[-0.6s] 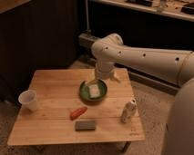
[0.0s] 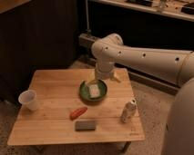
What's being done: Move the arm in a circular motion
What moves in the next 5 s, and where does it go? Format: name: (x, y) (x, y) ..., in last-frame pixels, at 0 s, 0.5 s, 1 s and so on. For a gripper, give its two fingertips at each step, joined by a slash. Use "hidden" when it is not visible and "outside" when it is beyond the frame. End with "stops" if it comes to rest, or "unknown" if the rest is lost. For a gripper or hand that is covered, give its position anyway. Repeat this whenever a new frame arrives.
robot's right gripper: (89, 85)/(116, 81) (89, 85)/(116, 81) (89, 85)/(116, 81) (89, 85)/(116, 82) (90, 86)/(117, 82) (92, 87)/(119, 83) (92, 88)/(120, 84) (93, 89)/(120, 84) (94, 89)/(121, 85) (94, 90)/(121, 85) (95, 91)/(122, 86)

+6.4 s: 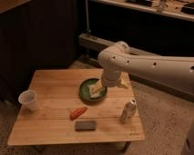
robot's right gripper: (95, 92)/(123, 87) (96, 93)/(123, 88) (98, 88)/(126, 84) (104, 75)/(131, 73) (100, 69)/(126, 67) (92, 61)/(117, 60) (86, 61)/(111, 60) (96, 66)/(122, 66) (104, 71)/(130, 71) (109, 78)/(137, 77) (107, 84)/(135, 82)

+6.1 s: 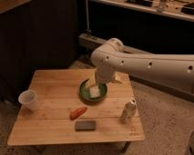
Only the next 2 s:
robot's right gripper: (90, 87)/(118, 82) (92, 90)/(120, 84) (94, 92)/(123, 86) (85, 90)/(112, 81) (82, 83)/(107, 73)

